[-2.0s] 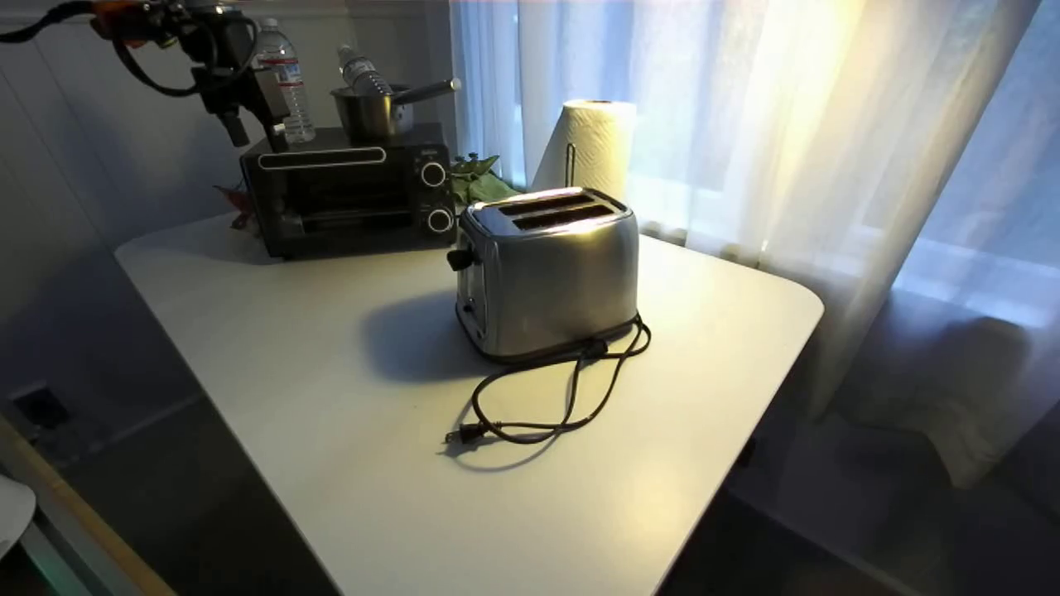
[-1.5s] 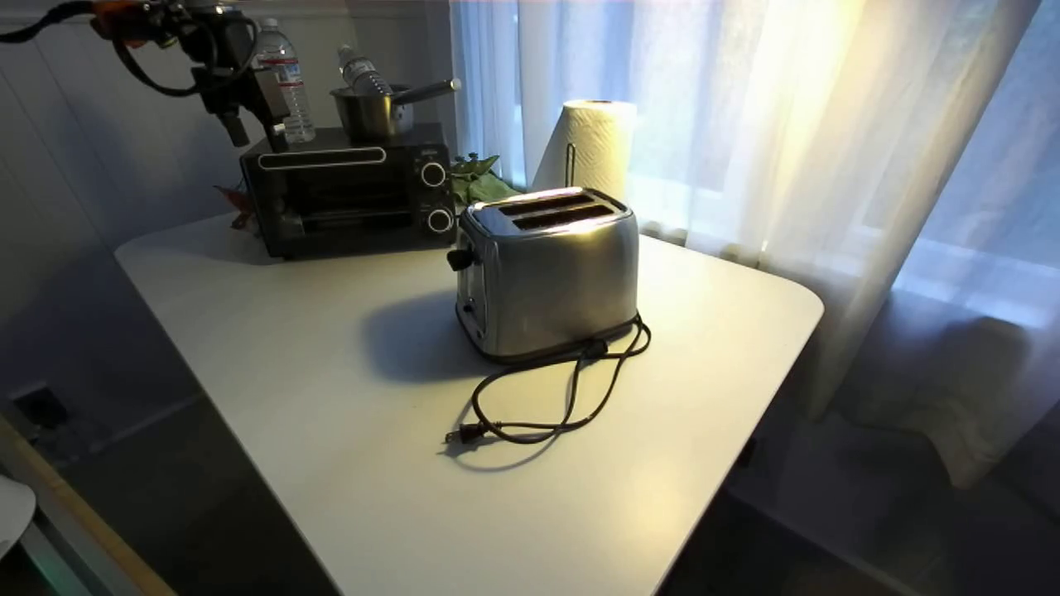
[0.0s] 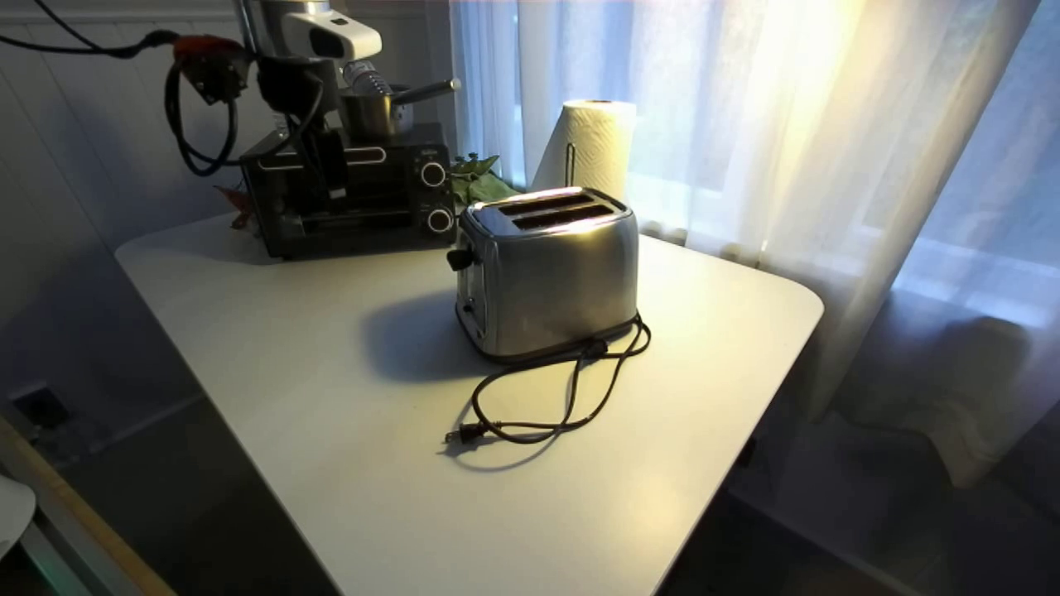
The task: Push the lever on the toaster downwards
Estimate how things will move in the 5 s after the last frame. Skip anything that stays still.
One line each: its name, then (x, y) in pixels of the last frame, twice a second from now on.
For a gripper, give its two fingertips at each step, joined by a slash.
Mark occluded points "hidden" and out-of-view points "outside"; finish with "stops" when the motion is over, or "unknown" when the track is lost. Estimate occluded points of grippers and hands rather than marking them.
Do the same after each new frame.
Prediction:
black toaster lever: (460, 258) (460, 258) (460, 258) (460, 258) (460, 258) (460, 259) (460, 262) (460, 264) (461, 270) (463, 283) (464, 294)
gripper: (340, 214)/(320, 190) (371, 233)/(365, 209) (416, 233)/(417, 218) (450, 226)/(450, 225) (457, 238)/(457, 237) (456, 256)/(456, 256) (466, 258)/(466, 258) (466, 259)/(466, 258) (464, 261)/(464, 261) (462, 278)/(462, 278) (463, 287)/(463, 287)

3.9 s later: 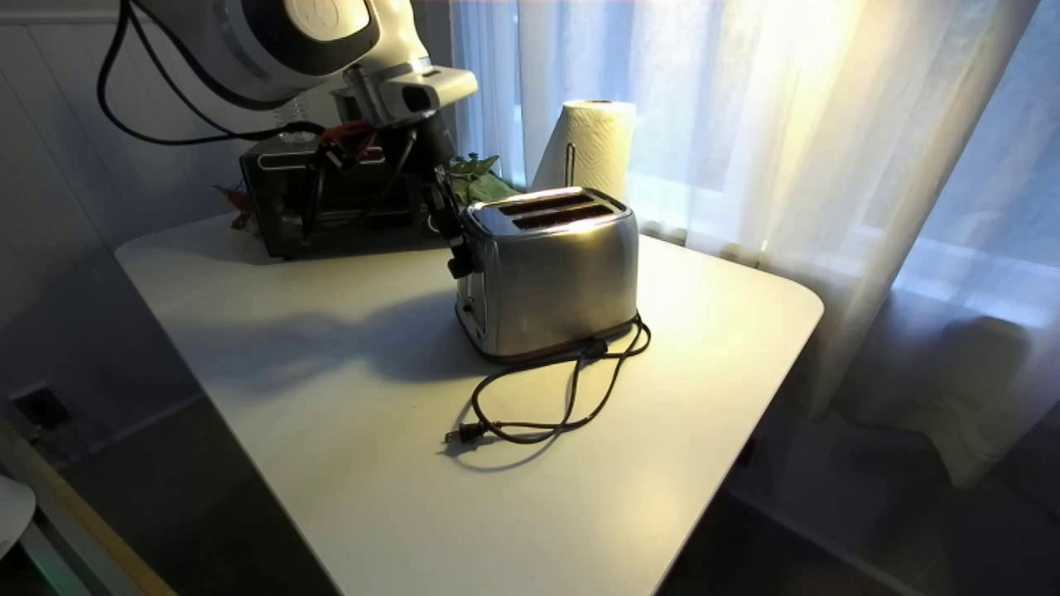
black toaster lever: (460, 267) (462, 280) (464, 292) (464, 298) (465, 300) (465, 299) (465, 296) (463, 279) (460, 258) stops
gripper: (465, 259)/(465, 258) (461, 273)/(461, 273) (463, 287)/(463, 287) (464, 293)/(464, 293) (464, 293)/(464, 293) (464, 291)/(464, 291) (464, 289)/(464, 289) (457, 273)/(457, 273) (418, 262)/(418, 262) (381, 263)/(381, 263) (346, 221)/(346, 221)

